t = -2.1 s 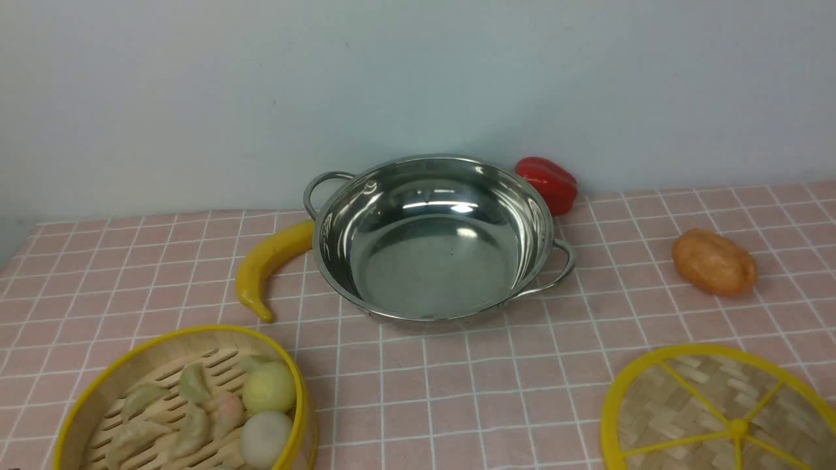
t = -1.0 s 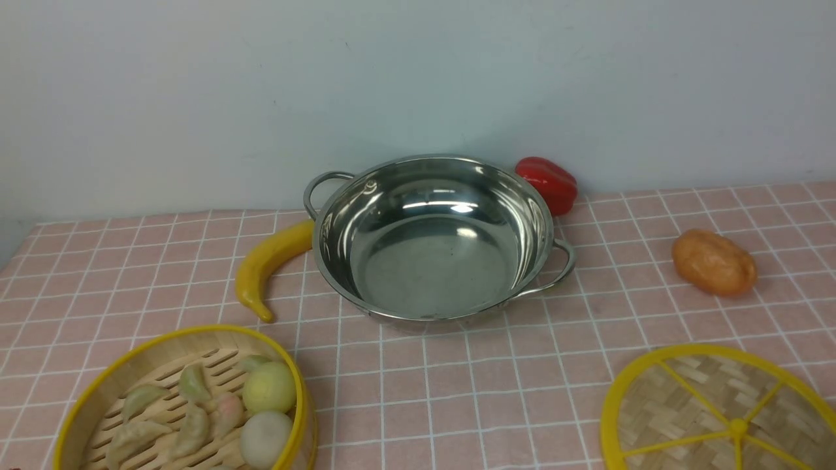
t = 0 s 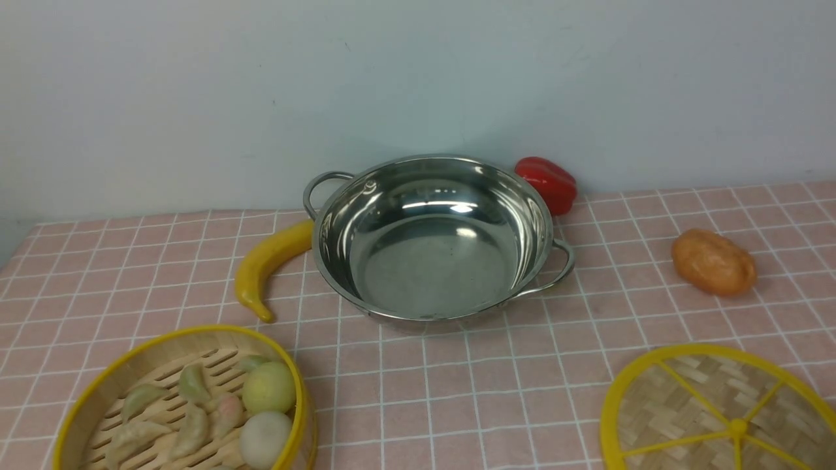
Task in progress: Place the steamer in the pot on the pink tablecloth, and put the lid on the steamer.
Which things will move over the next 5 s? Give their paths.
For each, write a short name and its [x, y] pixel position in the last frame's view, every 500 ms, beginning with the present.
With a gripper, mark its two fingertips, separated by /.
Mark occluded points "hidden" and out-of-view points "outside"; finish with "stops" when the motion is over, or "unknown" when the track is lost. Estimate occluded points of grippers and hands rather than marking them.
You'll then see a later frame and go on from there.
bamboo steamer with dumplings: [186, 428] [186, 428] [186, 428] [186, 428] [186, 428] [183, 428] [189, 322] [283, 281] [376, 239] [431, 226] [429, 234]
robot's left gripper: outside [97, 434]/[131, 458] outside outside [264, 468]/outside outside [270, 377]/[274, 380] [357, 267]/[358, 272] [442, 259]/[443, 264] [438, 292]/[439, 296] [430, 278]/[437, 308]

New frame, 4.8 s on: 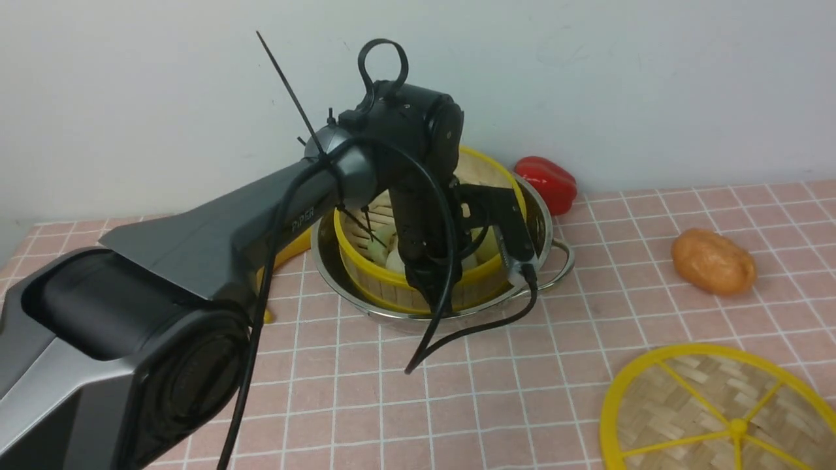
robot's left gripper: [436, 292]/[438, 300] [423, 195]/[447, 248] [408, 20]/[408, 20] [315, 6]/[318, 8] [38, 342]/[45, 343] outside outside outside stops
robot's right gripper: outside outside outside outside outside outside outside outside outside outside [759, 413]/[784, 400]

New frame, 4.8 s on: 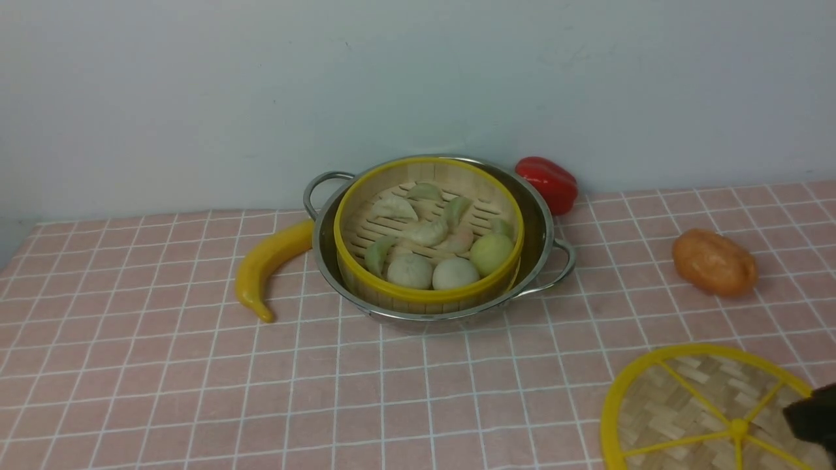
yellow-rimmed woven lid: [734, 440] [734, 440] [734, 440] [736, 442] [656, 357] [559, 260] [434, 201] [433, 203] [431, 206] [429, 217] [428, 223]
robot's right gripper: [799, 421]/[827, 408] [746, 405]/[772, 394] [733, 437]/[758, 426] [736, 443]/[752, 437] [742, 388]/[760, 383] [573, 244]/[586, 235] [445, 191]/[455, 181] [436, 195]/[445, 184] [436, 191]/[445, 180] [433, 197]/[441, 186] [427, 202]/[436, 190]

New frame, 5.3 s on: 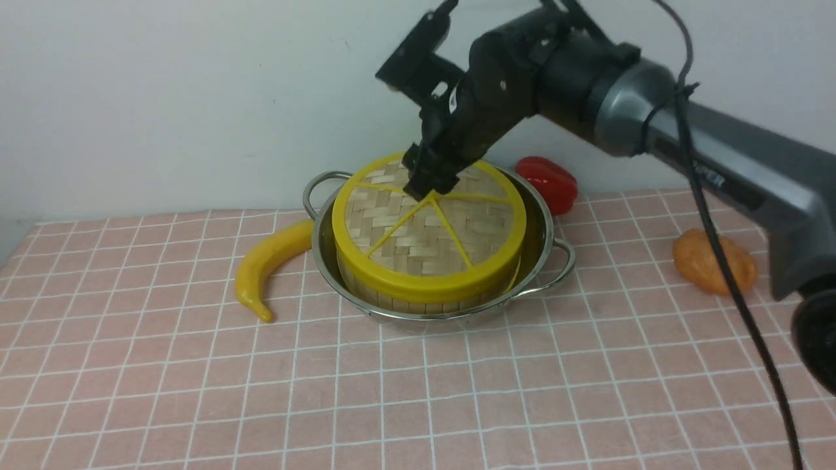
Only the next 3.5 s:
robot's right gripper: [420, 176]/[448, 144] [450, 74]/[456, 72] [411, 92]/[411, 92] [718, 344]/[720, 343] outside outside outside outside

